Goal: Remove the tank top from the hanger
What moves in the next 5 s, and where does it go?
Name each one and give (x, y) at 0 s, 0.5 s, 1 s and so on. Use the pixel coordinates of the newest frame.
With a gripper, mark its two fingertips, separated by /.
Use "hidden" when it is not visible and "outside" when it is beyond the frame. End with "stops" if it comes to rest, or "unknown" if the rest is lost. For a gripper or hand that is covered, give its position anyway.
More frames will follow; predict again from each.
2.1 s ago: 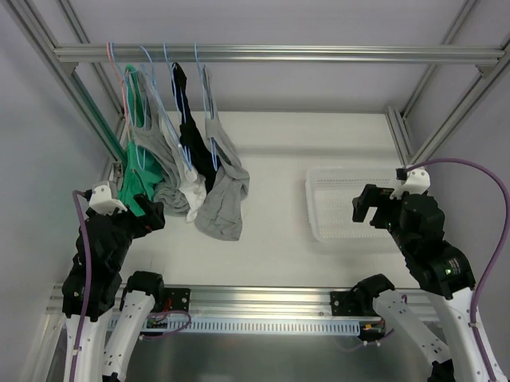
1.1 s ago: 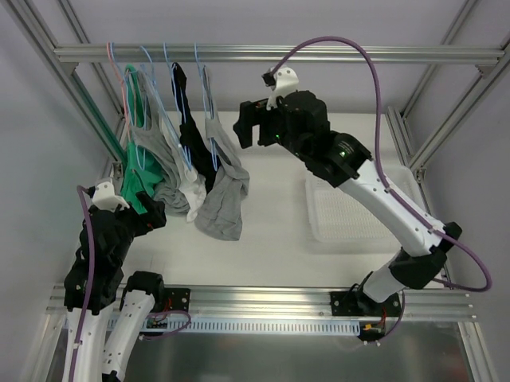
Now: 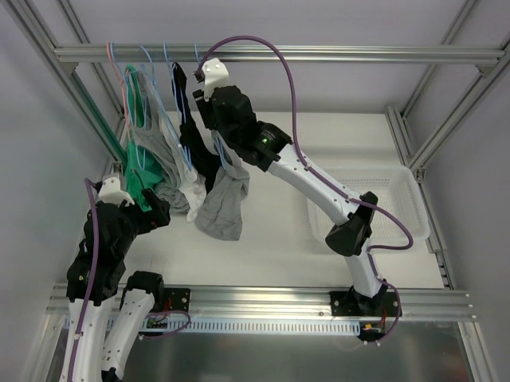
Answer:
grey tank top: (223, 185) (223, 181) (223, 179) (226, 173) (243, 179) (264, 203) (276, 222) (277, 223) (275, 219) (274, 214) (274, 218)
blue wire hanger: (211, 110) (218, 106) (218, 104) (230, 103) (269, 132) (307, 173) (325, 197) (330, 200) (327, 200) (329, 205) (333, 200)
black tank top: (197, 145) (198, 146) (198, 146) (198, 146) (201, 150) (205, 156) (208, 161) stops
robot's left gripper: (138, 209)/(167, 202) (138, 209)/(167, 202) (138, 209)/(168, 202) (138, 209)/(168, 202) (152, 207)/(180, 206) (203, 191)/(221, 207) (249, 154)/(277, 171) (265, 155)/(282, 166) (275, 161)/(275, 162) (229, 138)/(230, 138) (271, 161)/(271, 161)
robot's right gripper: (205, 105)/(216, 100) (214, 99)/(215, 98) (216, 96)/(216, 96) (225, 84)/(225, 84) (270, 123)/(270, 123) (336, 175)/(336, 175) (339, 198)/(339, 198) (344, 199)/(344, 199) (342, 195)/(342, 195) (352, 212)/(352, 212) (359, 219)/(359, 219)

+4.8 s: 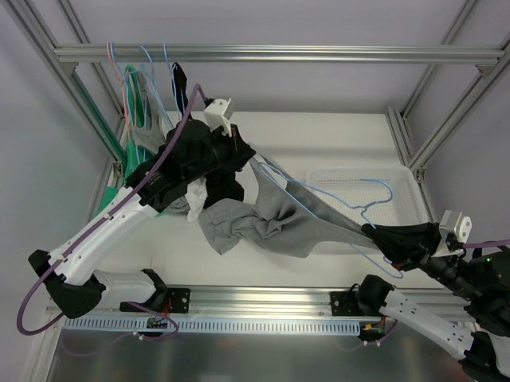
grey tank top: (276, 217) (269, 220) (256, 226) (257, 236) stops
blue wire hanger: (338, 211) (322, 177) (323, 180) (316, 154) (309, 151) (302, 132) (297, 103) (301, 95) (306, 92) (304, 96) (300, 101)
robot's left gripper: (253, 149)/(254, 149) (272, 178)/(273, 179) (263, 184)/(263, 184) (260, 203)/(262, 204) (230, 228)/(254, 236) (208, 222)/(235, 231) (187, 219)/(217, 230) (177, 222)/(207, 231) stops
robot's right gripper: (364, 225)/(364, 225) (350, 182)/(350, 182) (345, 175)/(345, 175) (346, 148)/(346, 148) (337, 151)/(337, 151) (331, 127)/(331, 127) (320, 91)/(320, 91) (324, 74)/(324, 74) (321, 78)/(321, 78) (314, 91)/(314, 91) (309, 108)/(322, 97)

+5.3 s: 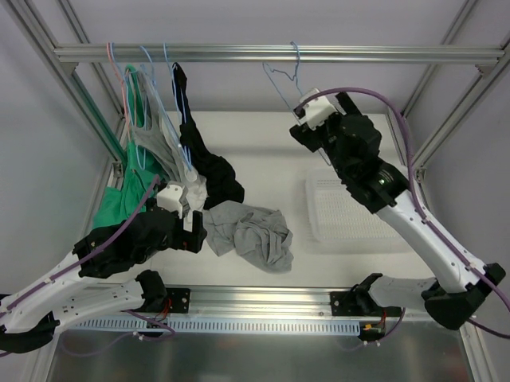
grey tank top: (256, 236) (256, 236) (256, 237) (275, 218) (304, 187) (343, 167) (367, 180) (359, 204) (353, 213) stops
blue wire hanger: (296, 103) (291, 106) (292, 106) (291, 105) (289, 105) (296, 104) (291, 103) (289, 105) (289, 107) (286, 107) (290, 107)
robot's left gripper: (177, 222)/(206, 232) (215, 217)/(244, 226) (247, 230)/(273, 239) (256, 245)/(258, 246) (280, 194)/(283, 195) (340, 150)/(344, 152) (365, 160)/(368, 162) (355, 165)/(382, 184) (313, 117)/(352, 137) (175, 112)/(214, 109) (177, 110)/(206, 108)
robot's right gripper: (310, 122)/(339, 101) (348, 170)/(385, 157) (354, 207)/(386, 193) (360, 215)/(391, 199) (390, 212)/(426, 201) (425, 209)/(463, 203) (452, 212)/(490, 209) (448, 213)/(487, 210) (413, 204)/(451, 198) (360, 194)/(394, 184) (359, 199)/(392, 187)

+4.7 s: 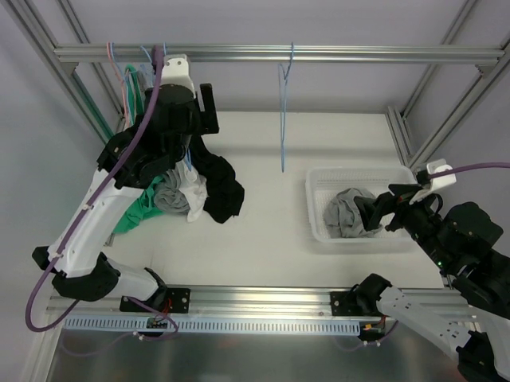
black tank top: (210, 164) (210, 164) (211, 164) (214, 160) (213, 161) (220, 172) (226, 196) (228, 224) (229, 227) (230, 226) (235, 222)
blue wire hanger: (178, 110) (178, 110) (187, 108) (192, 107) (189, 106) (209, 132) (222, 198) (227, 236) (229, 238) (230, 234) (230, 231)
robot's left gripper: (180, 111)/(211, 110) (175, 108)/(204, 105) (182, 105)/(199, 104) (193, 104)/(194, 104) (188, 103)/(189, 103) (209, 130)/(210, 130) (220, 204)/(221, 204) (220, 247)/(221, 248) (223, 245)/(224, 245) (226, 242)/(226, 242) (224, 239)/(224, 240)
robot's right gripper: (356, 196)/(390, 184) (359, 199)/(392, 187) (357, 200)/(390, 188) (356, 200)/(389, 187) (350, 199)/(383, 186) (345, 200)/(376, 185) (301, 208)/(321, 185) (273, 227)/(288, 216) (268, 217)/(281, 210) (269, 214)/(273, 212) (303, 195)/(303, 195)

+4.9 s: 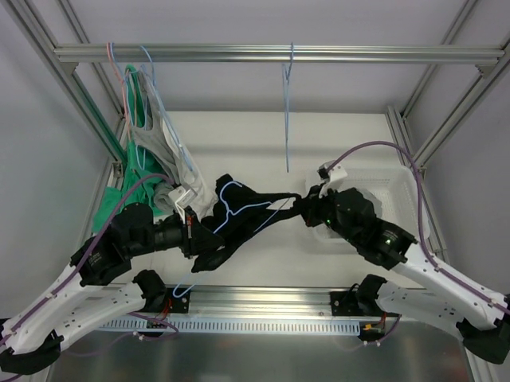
black tank top: (235, 221) (238, 226) (243, 228) (240, 228) (243, 234) (245, 237) stops
blue wire hanger: (230, 231) (225, 231) (241, 164) (204, 139) (180, 121) (196, 152) (217, 137) (251, 103) (267, 98) (268, 101) (266, 105)
white tank top: (188, 170) (194, 175) stops
robot's left gripper: (223, 239)/(224, 239) (215, 248)/(215, 248) (230, 185)/(231, 186) (215, 149)/(215, 149) (177, 133)/(178, 133) (199, 161)/(200, 161) (217, 139)/(218, 139) (254, 103)/(254, 103) (268, 100)/(268, 100) (271, 106)/(271, 106) (254, 117)/(276, 119)
robot's right gripper: (295, 201)/(295, 201) (314, 190)/(314, 190) (284, 213)/(284, 213) (288, 229)/(288, 229) (298, 243)/(298, 243) (284, 239)/(305, 227) (291, 231)/(313, 218) (300, 231)/(323, 217) (300, 234)/(323, 221) (298, 236)/(320, 223) (292, 241)/(312, 226)

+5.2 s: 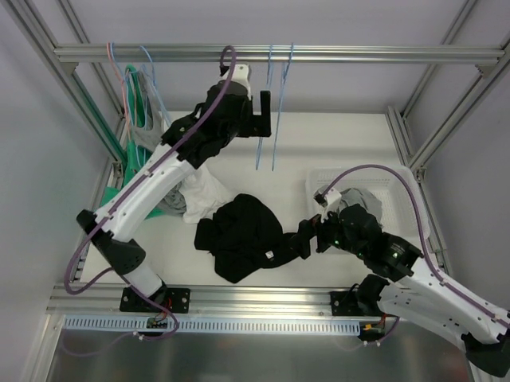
black tank top: (246, 239) (246, 239) (247, 240) (256, 242) (298, 214) (362, 187) (356, 209) (357, 215) stops
robot's left gripper: (237, 118)/(270, 120) (184, 145)/(217, 148) (160, 167)/(193, 171) (165, 168)/(198, 172) (160, 169)/(193, 173) (158, 168)/(192, 172) (160, 169)/(193, 172) (165, 147)/(200, 151) (153, 105)/(190, 101) (155, 110)/(173, 105) (173, 110)/(174, 110)
robot's right gripper: (287, 241)/(307, 227) (257, 245)/(278, 228) (234, 241)/(255, 225) (259, 244)/(259, 244) (306, 198)/(307, 198) (385, 151)/(386, 151) (362, 207)/(363, 207) (355, 193)/(381, 203) (360, 187)/(391, 192) (349, 195)/(379, 194) (346, 197)/(375, 195)

